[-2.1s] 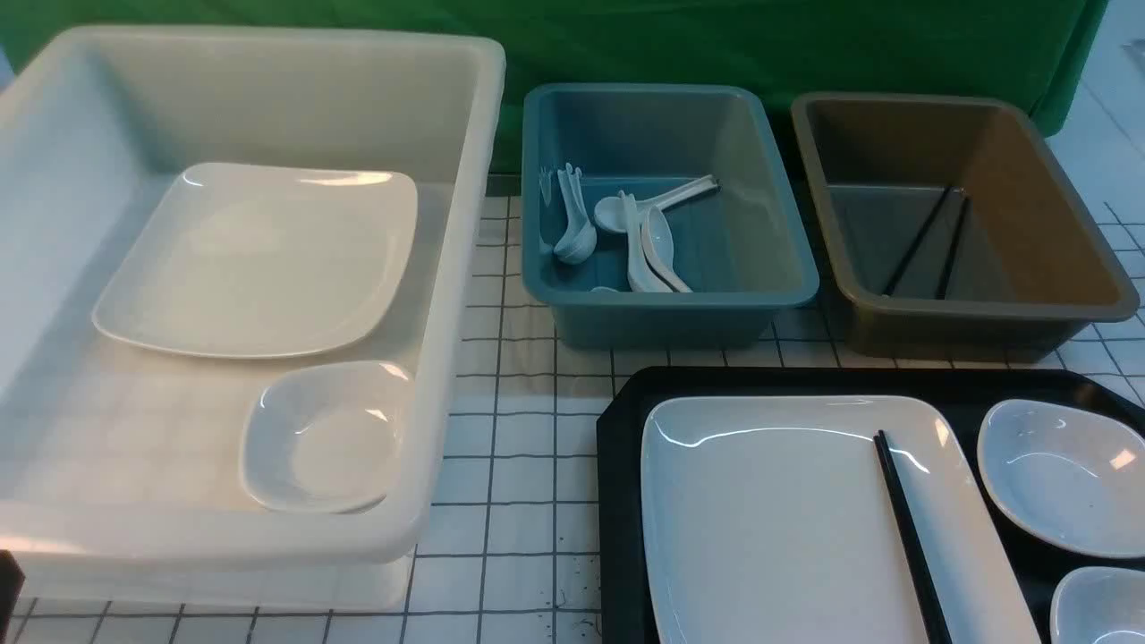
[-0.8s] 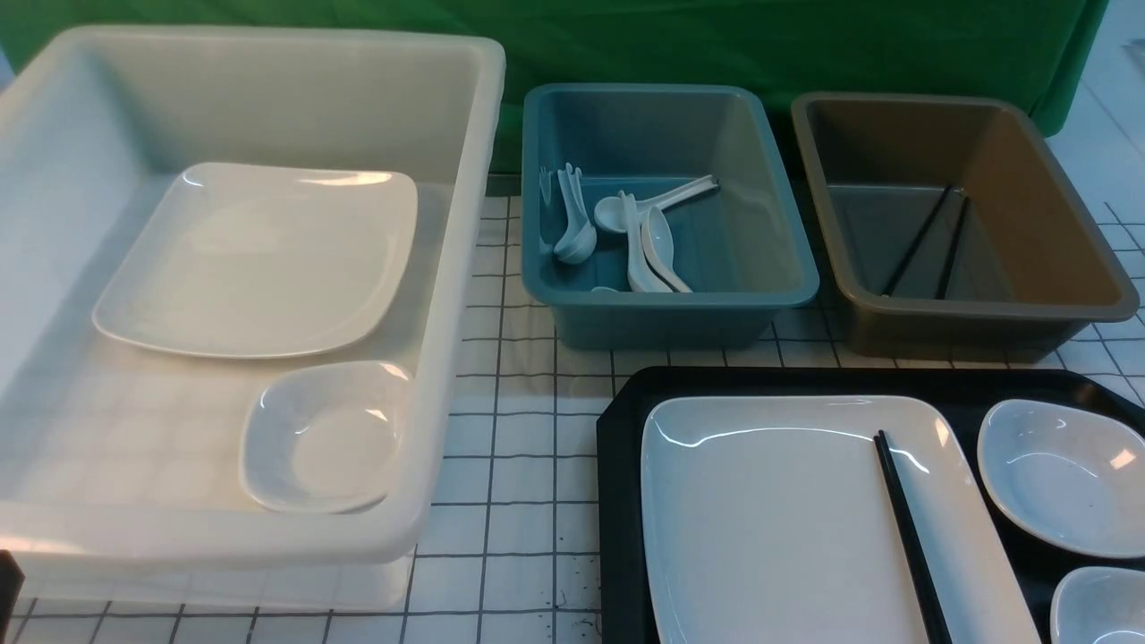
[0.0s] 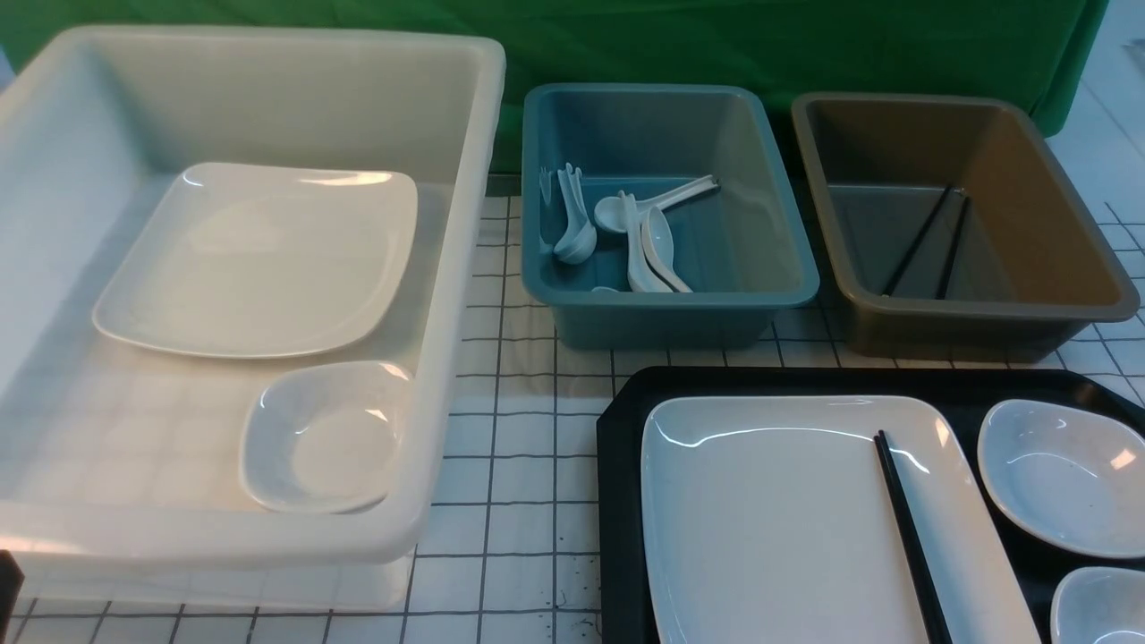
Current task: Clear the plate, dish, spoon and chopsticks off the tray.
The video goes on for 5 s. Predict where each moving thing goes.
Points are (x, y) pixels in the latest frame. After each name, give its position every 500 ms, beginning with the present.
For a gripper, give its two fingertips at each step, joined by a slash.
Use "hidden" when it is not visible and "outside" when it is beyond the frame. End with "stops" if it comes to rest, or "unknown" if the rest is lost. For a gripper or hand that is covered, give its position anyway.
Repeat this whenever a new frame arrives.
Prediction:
robot's right gripper: outside outside outside outside (1102, 545)/(1107, 544) (1076, 506)/(1111, 509) outside outside outside outside (1108, 49)/(1129, 62)

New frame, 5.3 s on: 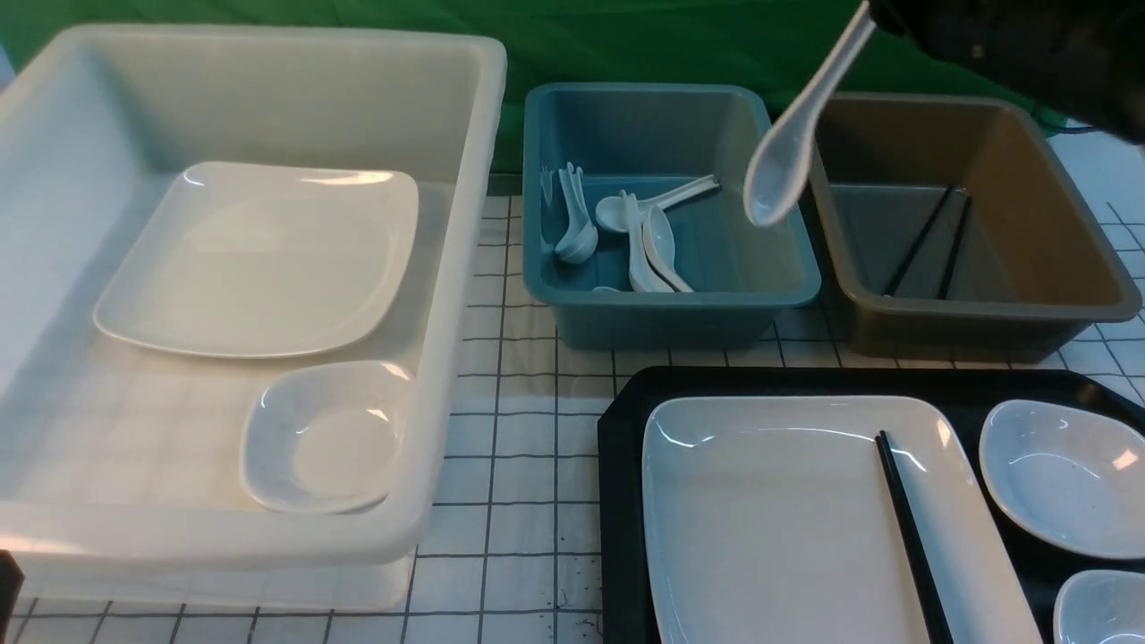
white soup spoon: (800, 125) (650, 178) (642, 261) stops
black chopstick: (911, 544) (911, 544) (911, 544) (911, 544) (911, 544) (911, 544) (912, 544) (922, 543) (943, 510) (981, 269) (949, 150)
black chopstick: (918, 544) (918, 544) (918, 544) (918, 544) (918, 544) (918, 544) (920, 544) (929, 543) (950, 508) (989, 269) (958, 150)
robot's right gripper: outside (685, 26)/(709, 36) (702, 81)/(716, 83) (889, 209)/(893, 208) (927, 527)/(931, 527) (862, 528)/(915, 518) (905, 567)/(963, 555) (924, 587)/(950, 582) (936, 558)/(958, 552) (988, 239)/(1011, 236) (930, 90)/(949, 90)

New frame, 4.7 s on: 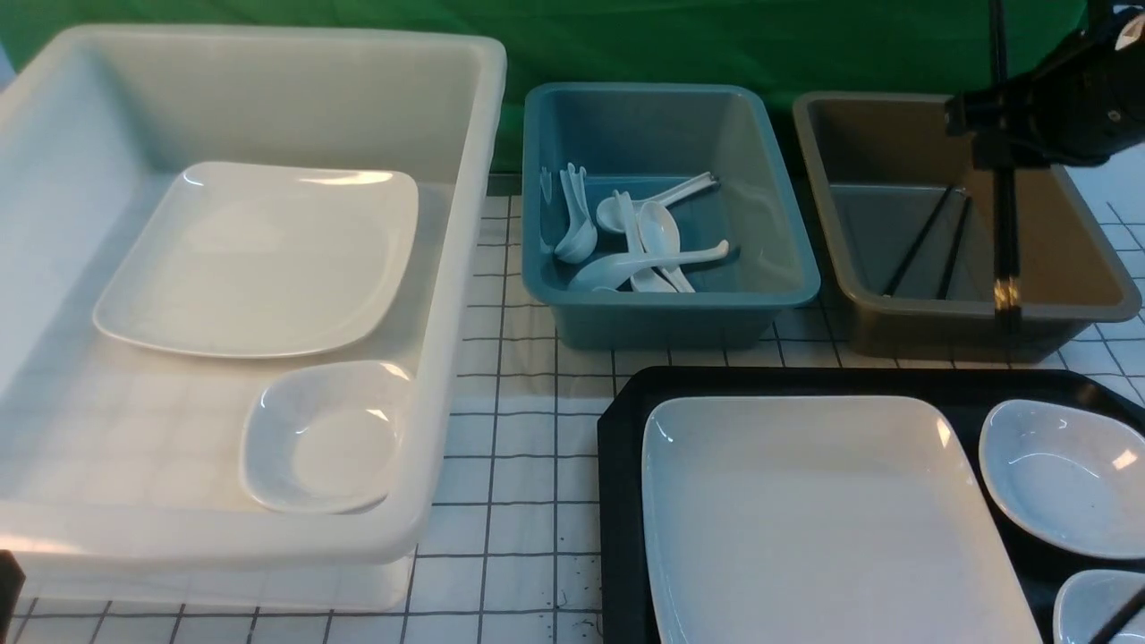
black chopstick: (998, 157) (905, 143) (852, 234) stops
black chopstick: (1007, 157) (914, 143) (935, 245) (948, 247) stops
small white dish: (1120, 626) (1120, 626) (1120, 626) (1120, 626) (1120, 626) (1120, 626) (1120, 626) (1120, 626) (1120, 626) (1132, 540) (773, 326)
robot's left gripper: outside/(1, 562) outside/(1, 562) outside/(1, 562) outside/(1, 562) outside outside outside stops
robot's right gripper: (981, 154)/(1003, 153) (897, 112)/(918, 111) (899, 195)/(926, 199) (993, 149)/(997, 149) outside outside outside outside outside outside (961, 298)/(971, 290)

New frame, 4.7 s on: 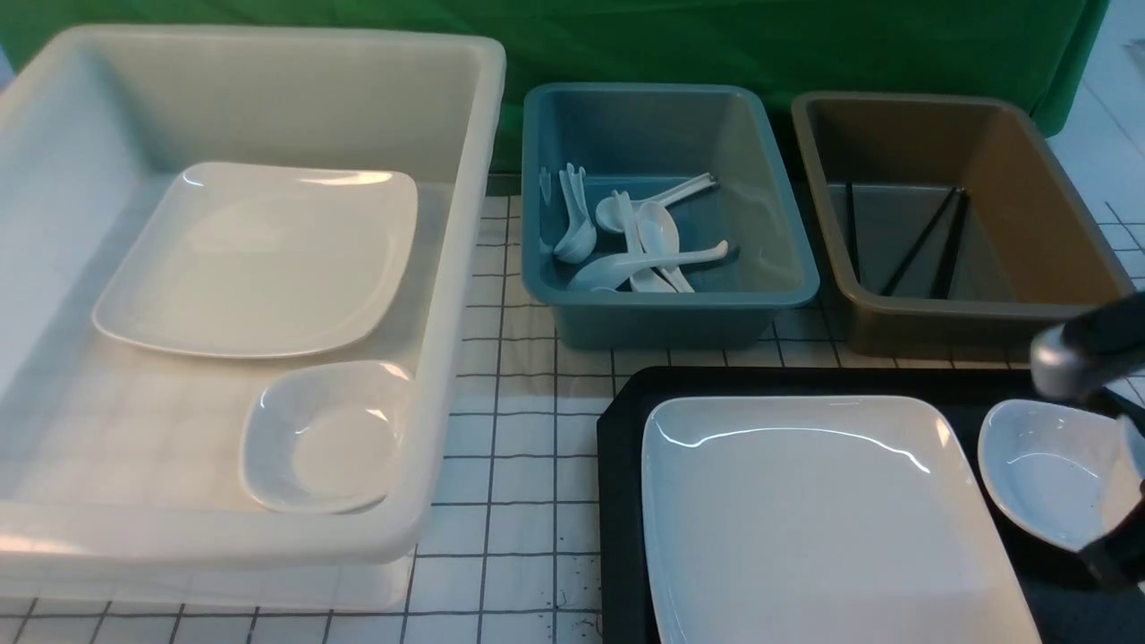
small white dish: (1140, 483) (529, 221) (345, 298) (300, 385) (315, 415) (322, 429) stops
small white dish: (1070, 478) (1070, 478) (1070, 478) (1070, 478) (1070, 478) (1070, 478) (1070, 478) (1070, 478) (1092, 480) (996, 373) (630, 308)
large white square plate: (828, 542) (828, 542) (828, 542) (828, 542) (828, 542) (828, 542) (828, 542) (828, 542) (838, 538) (850, 533) (850, 533)
robot's right gripper: outside (615, 228)/(621, 215) (283, 384)/(284, 368) (325, 425)/(324, 410) (314, 430)/(325, 365) (811, 207)/(814, 202) outside (1018, 553)/(1073, 512) (1051, 554)/(1073, 523) (1116, 470)/(1127, 465) (536, 304)/(542, 294)

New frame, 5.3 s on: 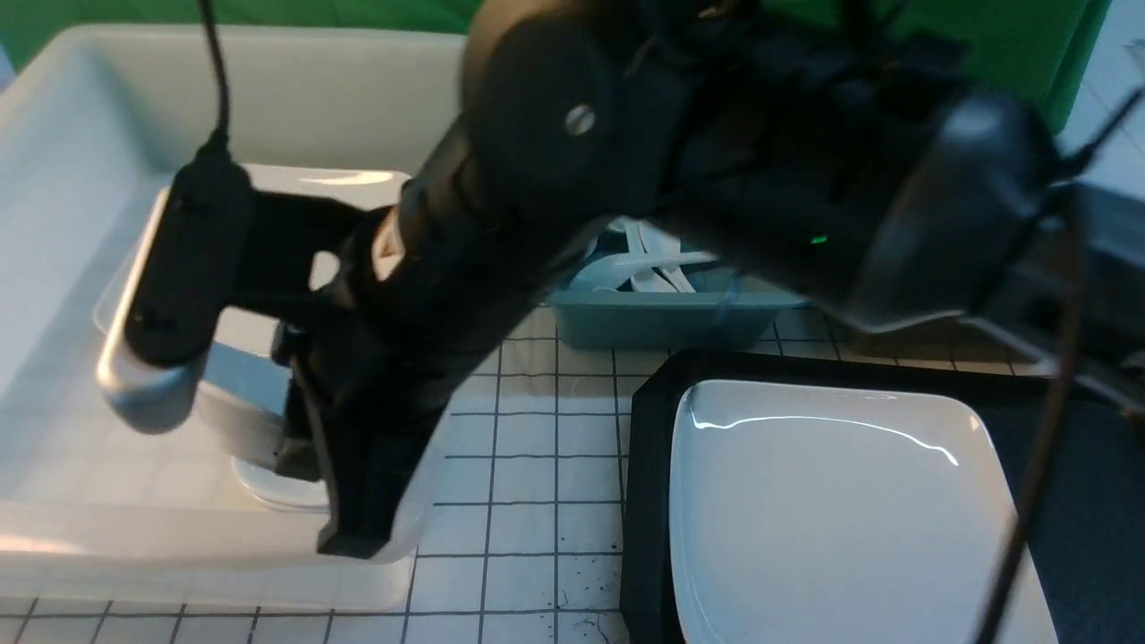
small white dish: (286, 394) (296, 420) (314, 425) (324, 422) stops
large white square plate: (850, 533) (850, 533) (850, 533) (850, 533) (850, 533) (850, 533) (851, 533) (852, 532) (855, 529) (868, 519) (898, 511)
robot's left gripper: outside outside outside outside outside outside (451, 476)/(454, 474) outside (684, 638)/outside (704, 608)/(784, 617) (725, 590)/(803, 604)
robot's right gripper: (306, 459)/(309, 445) (293, 478)/(296, 461) (282, 464)/(302, 404) (537, 42)/(541, 34) outside outside outside outside stops

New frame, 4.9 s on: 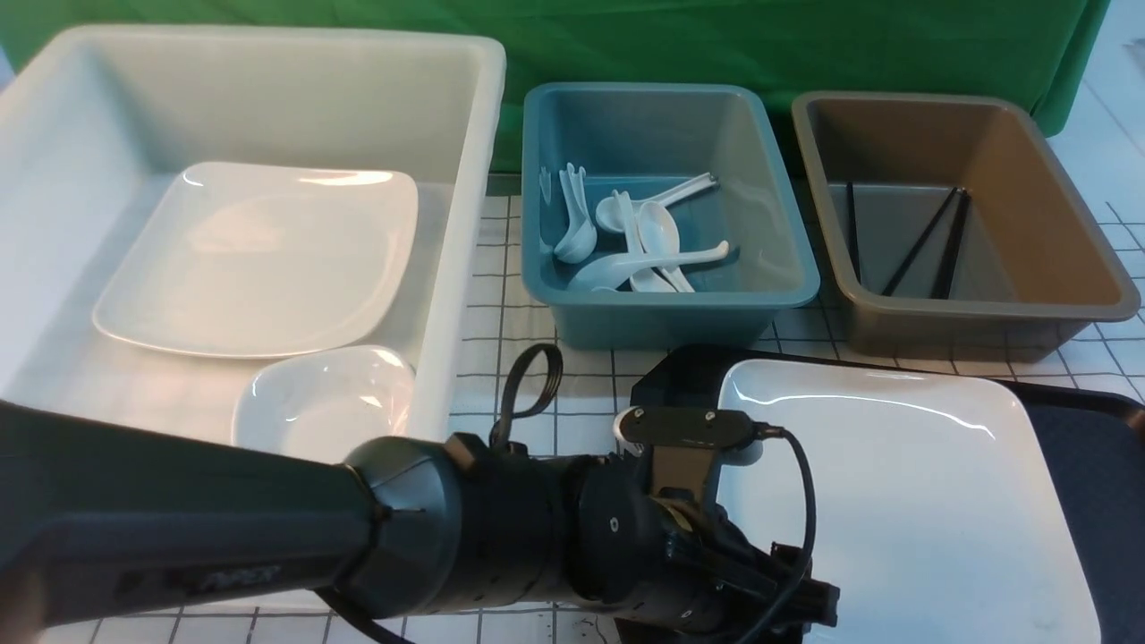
large white square plate: (896, 512) (904, 509) (918, 538) (893, 491) (811, 392) (638, 337) (442, 293) (247, 249) (223, 254) (232, 253) (265, 254)
robot's left gripper: (724, 592)/(803, 607) (726, 580)/(804, 587) (746, 586)/(761, 586) (745, 442)/(750, 442) (680, 333)/(685, 333) (118, 29)/(122, 25) outside (82, 261)/(84, 259) (54, 273)/(56, 270) (46, 287)/(52, 281) (34, 315)/(72, 279)

